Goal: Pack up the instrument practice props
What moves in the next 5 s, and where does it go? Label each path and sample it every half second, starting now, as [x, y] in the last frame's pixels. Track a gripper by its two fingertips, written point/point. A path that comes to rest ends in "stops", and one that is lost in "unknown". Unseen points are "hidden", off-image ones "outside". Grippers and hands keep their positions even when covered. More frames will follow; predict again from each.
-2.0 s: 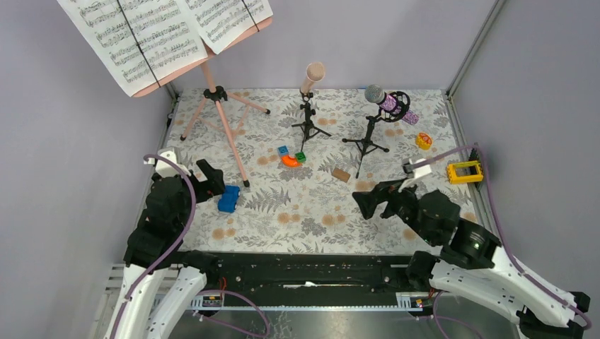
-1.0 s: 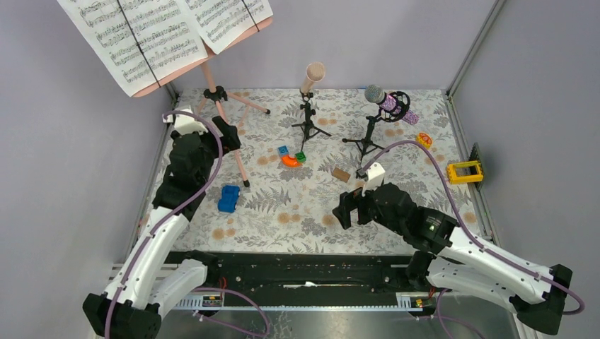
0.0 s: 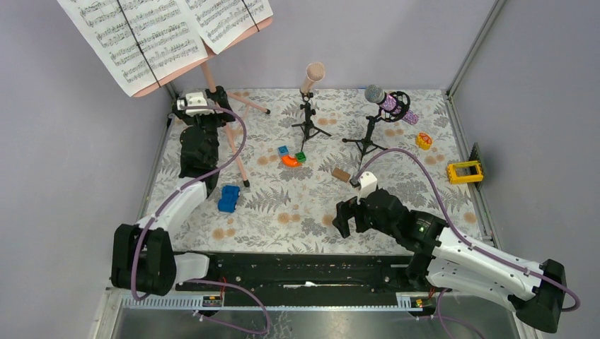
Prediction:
pink music stand: [183, 80] [183, 80] [183, 80] [180, 80] [179, 81] [186, 94] [198, 100] [200, 106] [257, 104] [293, 100] [289, 100]
sheet of music: [136, 36] [136, 36] [136, 36] [132, 36] [129, 37] [128, 49] [139, 55] [138, 61] [196, 57] [236, 52] [235, 53]
sheet of music: [227, 16] [227, 16] [227, 16] [224, 17] [224, 19] [239, 36] [255, 46] [258, 52] [316, 55] [349, 49] [346, 48]
small wooden block: [340, 175] [340, 175] [340, 175] [340, 175] [340, 175] [340, 175] [340, 175] [341, 175] [350, 177] [368, 179] [368, 179]
robot's left gripper: [196, 99]/[225, 95] [200, 81]/[225, 79] [197, 79]/[217, 76] [207, 78]/[213, 78] [210, 81]/[216, 81] [229, 105]/[235, 106] [244, 119]/[250, 121] [242, 128]/[247, 130] [293, 134]/[297, 137] [310, 121]/[315, 123] [305, 116]/[311, 118]
robot's right gripper: [333, 222]/[356, 209] [333, 222]/[356, 209] [333, 224]/[356, 212] [333, 225]/[356, 213] [335, 222]/[358, 209] [335, 221]/[358, 208] [337, 219]/[360, 208] [338, 216]/[362, 205] [343, 214]/[367, 204] [350, 210]/[375, 203] [349, 212]/[375, 204]

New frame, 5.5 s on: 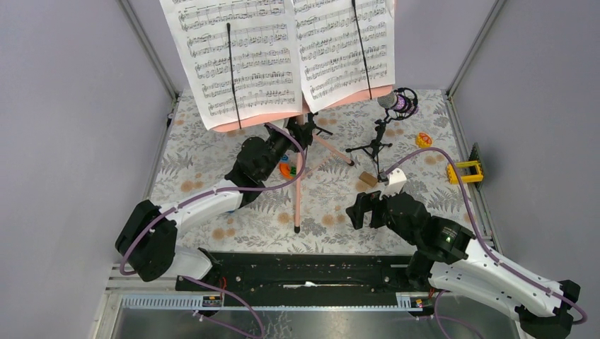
robot's left gripper: [297, 117]/[311, 123] [287, 118]/[313, 129] [279, 126]/[304, 138] [260, 144]/[285, 152] [237, 172]/[263, 175] [221, 151]/[238, 178] [230, 91]/[256, 103] [227, 82]/[252, 87] [235, 81]/[258, 84] [238, 83]/[260, 86] [242, 86]/[262, 89]
robot's right gripper: [347, 209]/[372, 201] [346, 209]/[371, 201] [346, 209]/[371, 201] [348, 208]/[373, 200] [347, 206]/[372, 197] [346, 206]/[371, 194] [342, 188]/[366, 175] [329, 152]/[350, 138] [287, 104]/[312, 92] [294, 63]/[319, 54] [281, 75]/[298, 63]

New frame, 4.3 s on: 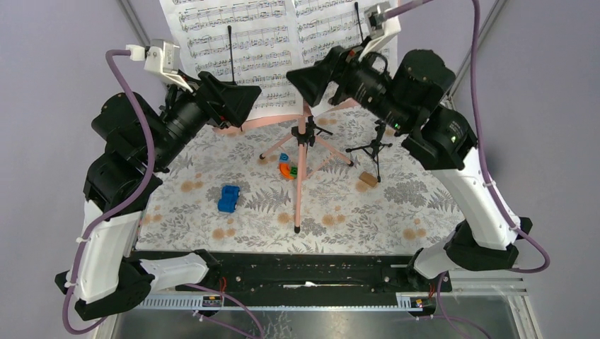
sheet of music: [235, 55] [234, 55] [232, 55] [232, 55] [232, 56] [234, 59] [238, 61] [257, 60] [322, 79] [354, 144] [373, 185]
robot's left gripper: [238, 83]/[260, 86] [239, 84]/[260, 87] [243, 87]/[263, 90] [243, 87]/[263, 90] [245, 88]/[265, 91] [245, 88]/[265, 91] [244, 78]/[256, 80] [250, 78]/[250, 78] [247, 79]/[248, 79] [237, 78]/[250, 81] [216, 84]/[239, 89]
robot's right gripper: [288, 73]/[315, 63] [283, 74]/[300, 62] [281, 73]/[298, 61] [279, 74]/[294, 62] [270, 76]/[280, 68] [272, 70]/[272, 70] [275, 74]/[275, 74] [286, 74]/[286, 74] [345, 103]/[345, 103] [381, 169]/[381, 169] [388, 203]/[388, 203]

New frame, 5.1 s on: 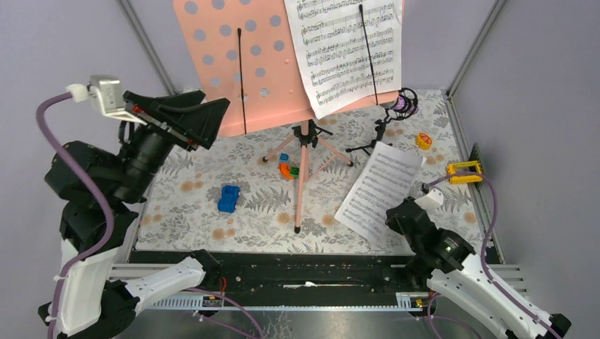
sheet of music: [380, 192] [386, 195] [393, 198] [399, 200] stops
robot's left gripper: [207, 90]/[231, 96] [191, 100]/[215, 105] [188, 104]/[213, 107] [180, 104]/[208, 107] [195, 100]/[224, 101] [193, 95]/[223, 96] [211, 63]/[238, 73] [275, 63]/[296, 78] [290, 72]/[312, 82] [287, 74]/[310, 74] [297, 84]/[322, 82]
robot's right gripper: [389, 211]/[389, 211] [403, 207]/[403, 207] [401, 198]/[416, 210] [406, 169]/[428, 187] [393, 131]/[413, 154] [409, 125]/[424, 148] [410, 128]/[425, 150] [405, 150]/[422, 162] [398, 153]/[422, 161] stops

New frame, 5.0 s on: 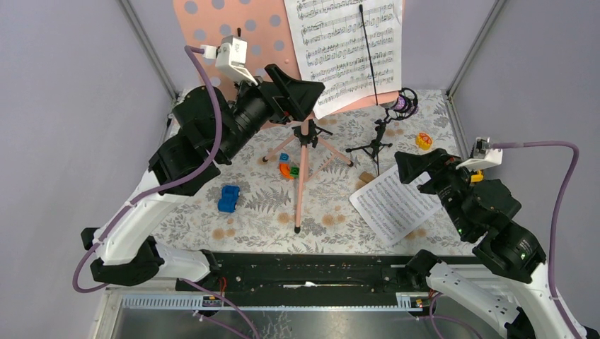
sheet of music: [348, 51] [348, 51] [348, 51] [348, 51] [349, 51] [350, 51] [350, 51] [349, 51] [346, 51] [320, 49] [272, 50]
robot's left gripper: [297, 84]/[322, 82] [302, 89]/[329, 87] [310, 85]/[337, 83] [313, 69]/[334, 70] [322, 65]/[332, 65] [325, 64]/[327, 64] [325, 65]/[325, 65] [325, 65]/[325, 65] [324, 66]/[324, 66] [304, 61]/[304, 61] [254, 53]/[254, 53]
robot's right gripper: [397, 151]/[423, 157] [398, 152]/[424, 158] [400, 153]/[425, 159] [399, 154]/[426, 159] [386, 135]/[417, 127] [354, 79]/[387, 67] [352, 56]/[375, 49] [351, 56]/[365, 50] [361, 53]/[361, 53] stops

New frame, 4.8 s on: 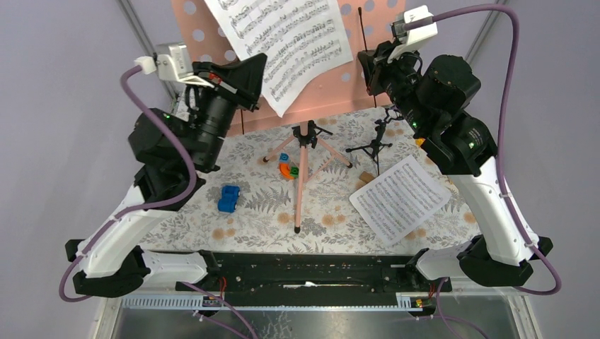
sheet of music: [279, 45] [257, 60] [294, 79] [317, 98] [332, 110] [353, 124] [368, 176] [382, 188] [390, 190] [392, 194] [394, 195]
robot's left gripper: [264, 53]/[264, 53] [247, 76]/[247, 76] [270, 119]/[270, 119] [268, 136]/[268, 136] [272, 131]/[272, 131] [264, 117]/[283, 148] [249, 122]/[269, 154] [261, 134]/[282, 163] [263, 137]/[283, 164] [265, 142]/[285, 168] [262, 166]/[285, 181]
robot's right gripper: [361, 52]/[362, 52] [352, 80]/[370, 71] [348, 118]/[371, 91] [329, 123]/[342, 100] [341, 131]/[345, 118] [354, 132]/[354, 132] [382, 192]/[382, 192] [383, 193]/[383, 193] [399, 188]/[399, 188] [397, 189]/[413, 197] [413, 169]/[438, 181]

